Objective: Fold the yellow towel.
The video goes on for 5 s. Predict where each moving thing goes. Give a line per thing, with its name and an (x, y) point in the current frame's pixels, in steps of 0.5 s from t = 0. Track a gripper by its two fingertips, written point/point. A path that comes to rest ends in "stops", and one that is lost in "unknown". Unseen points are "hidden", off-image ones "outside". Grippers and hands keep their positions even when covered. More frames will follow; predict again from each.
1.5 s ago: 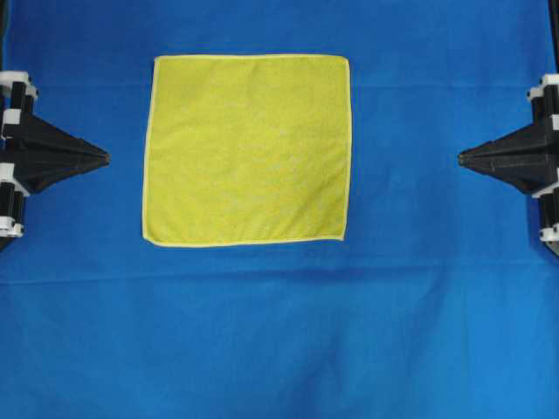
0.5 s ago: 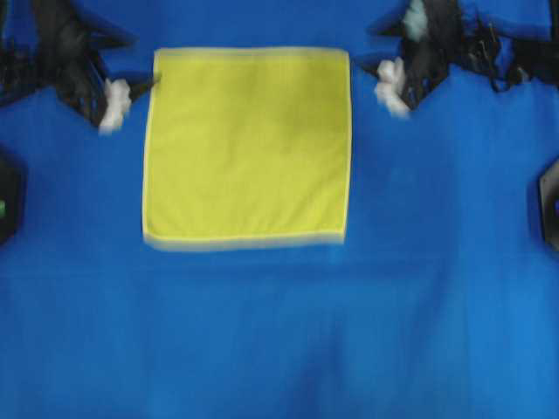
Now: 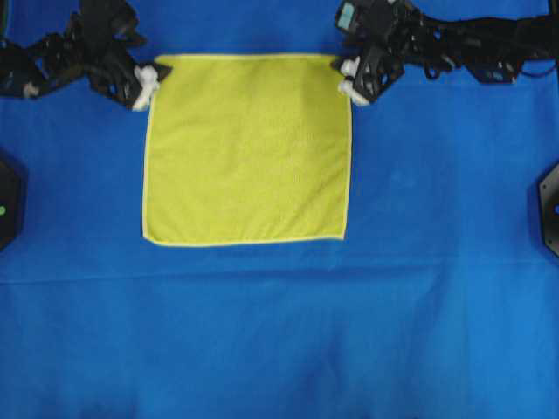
yellow towel: (248, 149) (249, 147) (249, 145) (250, 144) (249, 167) (247, 183) (247, 190) stops
robot's left gripper: (148, 31)/(179, 66) (159, 43)/(168, 53) (168, 47)/(172, 53) (166, 38)/(170, 44) (175, 109)/(178, 116) (166, 189)/(166, 196) (163, 215)/(163, 223) (165, 202)/(165, 240) (170, 155)/(174, 194) (165, 117)/(175, 152) (161, 122)/(171, 154)
robot's right gripper: (326, 68)/(347, 31) (334, 59)/(341, 46) (339, 59)/(347, 46) (341, 55)/(349, 42) (337, 111)/(343, 96) (333, 183)/(337, 167) (334, 208)/(337, 192) (325, 231)/(331, 190) (323, 198)/(333, 150) (331, 163)/(347, 121) (331, 160)/(346, 123)

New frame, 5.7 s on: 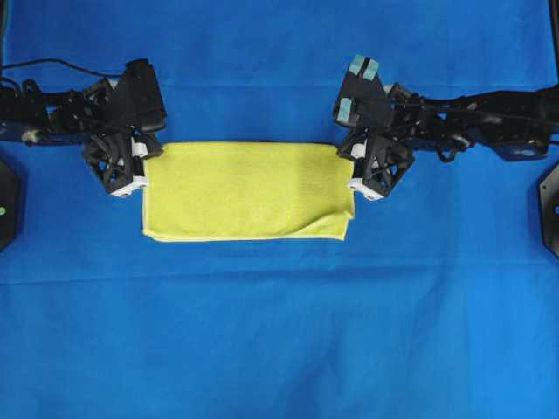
yellow towel: (247, 190) (256, 168) (272, 145) (310, 132) (325, 140) (369, 138) (356, 141) (342, 143) (326, 149) (310, 155) (310, 155)
robot's left gripper: (162, 141)/(164, 148) (166, 131)/(167, 139) (169, 146)/(170, 155) (252, 217)/(251, 226) (340, 240)/(339, 249) (390, 245)/(389, 254) (424, 247)/(423, 256) (332, 242)/(332, 250) (316, 243)/(315, 251) (315, 218)/(313, 274) (267, 171)/(267, 229)
robot's right gripper: (336, 156)/(341, 141) (346, 126)/(352, 109) (358, 114)/(364, 97) (361, 34)/(370, 20) (326, 6)/outside (372, 12)/outside (396, 30)/(406, 16) (317, 33)/(325, 19) (305, 43)/(312, 28) (297, 57)/(318, 13) (342, 61)/(366, 15)

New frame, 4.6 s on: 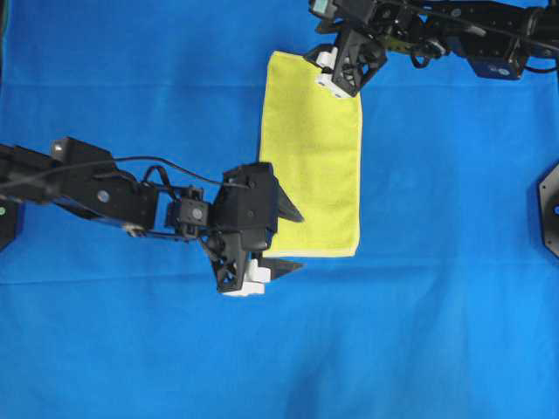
yellow towel: (310, 155) (310, 155) (310, 155) (310, 155) (310, 155) (310, 154) (310, 152) (310, 156) (310, 164) (310, 173) (310, 190)
robot's left gripper: (311, 217)/(309, 273) (256, 159)/(257, 217) (168, 104)/(174, 163) (163, 99)/(170, 158) (226, 45)/(245, 95) (262, 30)/(285, 71) (275, 51)/(282, 62) (278, 53)/(281, 59) (281, 42)/(284, 48) (280, 117)/(282, 124) (267, 208)/(267, 216)
robot's right gripper: (300, 59)/(321, 15) (355, 66)/(379, 19) (425, 104)/(447, 54) (423, 106)/(445, 57) (370, 74)/(394, 31) (337, 76)/(360, 38) (345, 74)/(356, 55) (346, 69)/(354, 55) (348, 58)/(358, 43) (354, 116)/(362, 100) (354, 191)/(358, 174)

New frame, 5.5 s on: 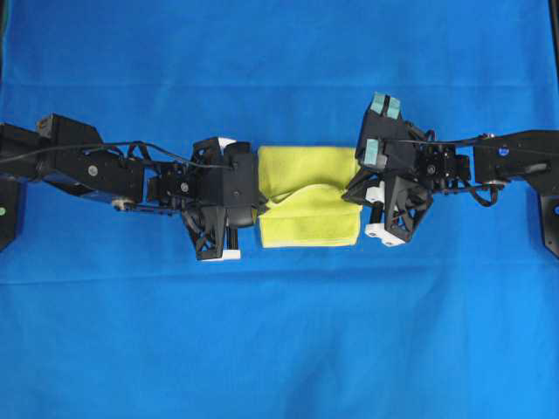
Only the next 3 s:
robot's left gripper: (267, 212)/(267, 220) (270, 201)/(268, 243) (241, 191)/(236, 238) (155, 167)/(147, 220) (93, 158)/(87, 207) stops
robot's right gripper: (345, 201)/(349, 184) (338, 233)/(346, 188) (362, 224)/(365, 169) (447, 172)/(453, 112) (469, 169)/(478, 116) stops

